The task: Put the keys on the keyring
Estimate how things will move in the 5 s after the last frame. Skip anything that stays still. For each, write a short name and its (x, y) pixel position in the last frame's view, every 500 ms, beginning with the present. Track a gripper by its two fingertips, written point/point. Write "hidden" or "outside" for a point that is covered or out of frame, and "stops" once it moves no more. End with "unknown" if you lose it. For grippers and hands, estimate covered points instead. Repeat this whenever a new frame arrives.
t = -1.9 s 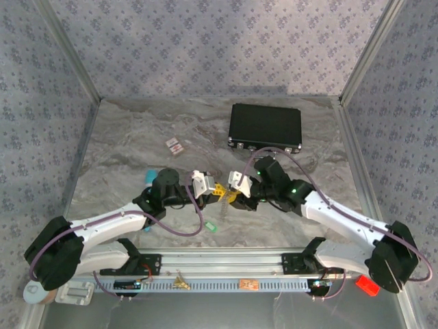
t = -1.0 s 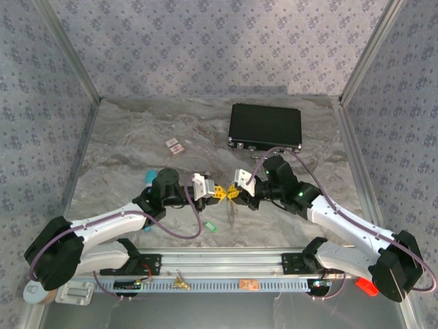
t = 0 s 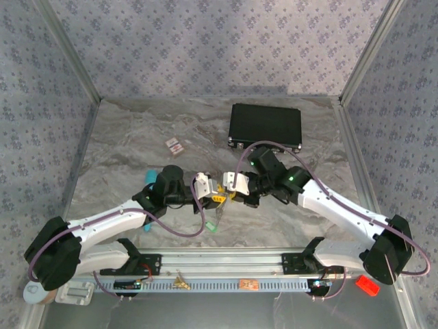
large flat metal keyring: (222, 206) (222, 208) (227, 207) (226, 206) (223, 202) (220, 198) (223, 198) (222, 198) (223, 200) (225, 202) (227, 201)
robot's left gripper: (224, 192)/(225, 198) (225, 195)/(226, 196) (226, 193)/(226, 193) (226, 192)/(226, 192) (226, 190)/(226, 190) (226, 187)/(226, 187) (226, 184)/(226, 184) (226, 183)/(226, 183) (226, 183)/(226, 183) (225, 185)/(225, 185) (225, 187)/(225, 187)
robot's right gripper: (230, 196)/(230, 196) (228, 197)/(228, 197) (234, 199)/(236, 189) (229, 198)/(231, 191) (228, 199)/(229, 194) (228, 202)/(230, 192) (225, 195)/(228, 186) (225, 192)/(228, 186) (225, 191)/(226, 190) (230, 191)/(230, 190) (233, 188)/(233, 188)

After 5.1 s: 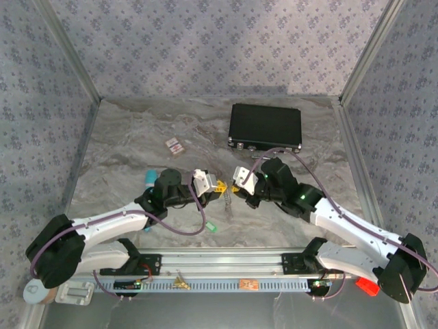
large flat metal keyring: (228, 201) (216, 193) (203, 185) (200, 181) (224, 193) (225, 198) stops
key with yellow tag: (231, 190) (223, 183) (216, 176) (210, 170) hidden hidden hidden (246, 226) stops
robot's left gripper: (225, 187)/(225, 187) (207, 169)/(219, 193) (154, 151)/(181, 163) (145, 157)/(171, 160) (154, 154)/(179, 157) (155, 154)/(180, 157) (157, 153)/(182, 157) (160, 153)/(184, 156) stops
robot's right gripper: (233, 188)/(233, 187) (227, 180)/(227, 180) (192, 170)/(192, 170) (219, 176)/(220, 176) (246, 200)/(246, 199) (246, 219)/(247, 215) (237, 204)/(240, 199) (245, 208)/(251, 205) (244, 212)/(248, 208) stops

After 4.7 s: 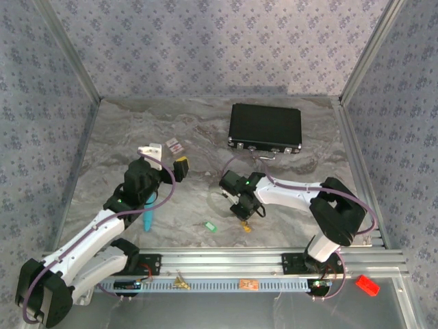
large flat metal keyring: (225, 199) (225, 199) (225, 199) (222, 195) (218, 184) (216, 185) (218, 182) (215, 183) (214, 182) (213, 184) (213, 189)
key with yellow tag: (246, 226) (246, 226) (246, 226) (237, 216) (232, 193) (224, 193) (218, 193) stops
robot's left gripper: (160, 155)/(184, 158) (160, 155)/(184, 158) (160, 155)/(184, 158) (161, 154)/(184, 159) (185, 157)/(195, 165) (212, 177)/(213, 180) (215, 173)/(216, 177) (213, 164)/(218, 173) (208, 164)/(215, 174) (213, 177)/(215, 183) (216, 183)/(217, 187)
robot's right gripper: (242, 215)/(247, 210) (244, 213)/(247, 210) (244, 212)/(245, 210) (244, 204)/(244, 204) (232, 179)/(232, 179) (221, 178)/(222, 178) (219, 179)/(219, 179) (218, 182)/(218, 181) (221, 181)/(221, 181) (219, 179)/(219, 179) (216, 182)/(216, 182)

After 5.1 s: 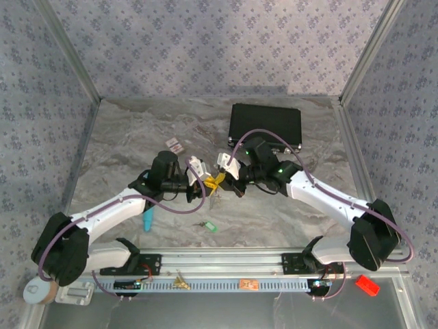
large flat metal keyring: (214, 191) (214, 188) (218, 186) (222, 198) (220, 198) stops
key with yellow tag: (216, 195) (216, 197) (217, 197) (226, 197) (225, 197) (223, 197) stops
robot's right gripper: (216, 183)/(216, 183) (217, 184)/(219, 178) (225, 186)/(227, 178) (221, 188)/(222, 181) (219, 186)/(219, 185) (217, 187)/(217, 187) (217, 188)/(217, 188) (218, 190)/(219, 185) (220, 191)/(220, 184) (218, 190)/(218, 187) (218, 189)/(218, 189)

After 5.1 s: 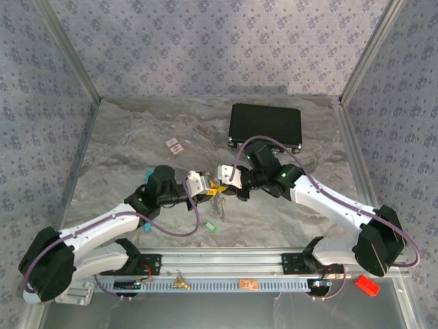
large flat metal keyring: (218, 201) (217, 199) (217, 198) (218, 198) (218, 198) (216, 200) (215, 196) (209, 187) (205, 182) stops
key with yellow tag: (223, 200) (222, 201) (221, 201) (223, 200) (222, 199) (220, 201) (218, 194) (211, 183) stops
robot's left gripper: (216, 187)/(217, 190) (215, 187)/(215, 187) (214, 189)/(214, 189) (215, 189)/(215, 189) (214, 188)/(215, 190) (214, 189)/(214, 189) (212, 185)/(212, 185) (202, 174)/(202, 174) (199, 171)/(199, 171) stops
robot's right gripper: (218, 189)/(218, 189) (219, 190)/(219, 184) (219, 192)/(219, 186) (218, 190)/(218, 188) (217, 189)/(217, 189) (216, 189)/(216, 189) (224, 185)/(226, 175) (222, 214)/(223, 206) (210, 225)/(212, 216) (205, 225)/(207, 216) (203, 225)/(203, 220)

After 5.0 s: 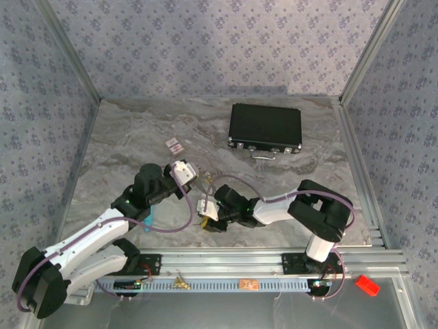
large flat metal keyring: (203, 182) (202, 183) (204, 184) (205, 184) (205, 184) (205, 184) (205, 191) (214, 199) stops
key with yellow tag: (209, 180) (207, 180) (206, 181) (205, 181) (205, 181) (205, 181) (206, 186) (215, 195) (218, 199) stops
key with green tag: hidden (215, 225) (227, 222) (234, 221) (234, 221) (234, 221) (233, 199) (227, 193) (223, 191) (221, 190) (219, 188)
robot's left gripper: (197, 170)/(197, 170) (198, 170)/(198, 170) (198, 171)/(198, 171) (198, 172)/(198, 172) (198, 172)/(198, 172) (198, 172)/(198, 172) (200, 178)/(200, 178) (213, 188)/(213, 188) stops
robot's right gripper: (203, 225)/(203, 220) (213, 220)/(213, 220) (230, 215)/(230, 215) (236, 214)/(236, 214) (235, 215)/(238, 215) (236, 215)/(236, 215) (236, 197)/(236, 197) (227, 185)/(227, 185) (223, 188)/(224, 188) (220, 187)/(220, 187) (220, 184)/(220, 184)

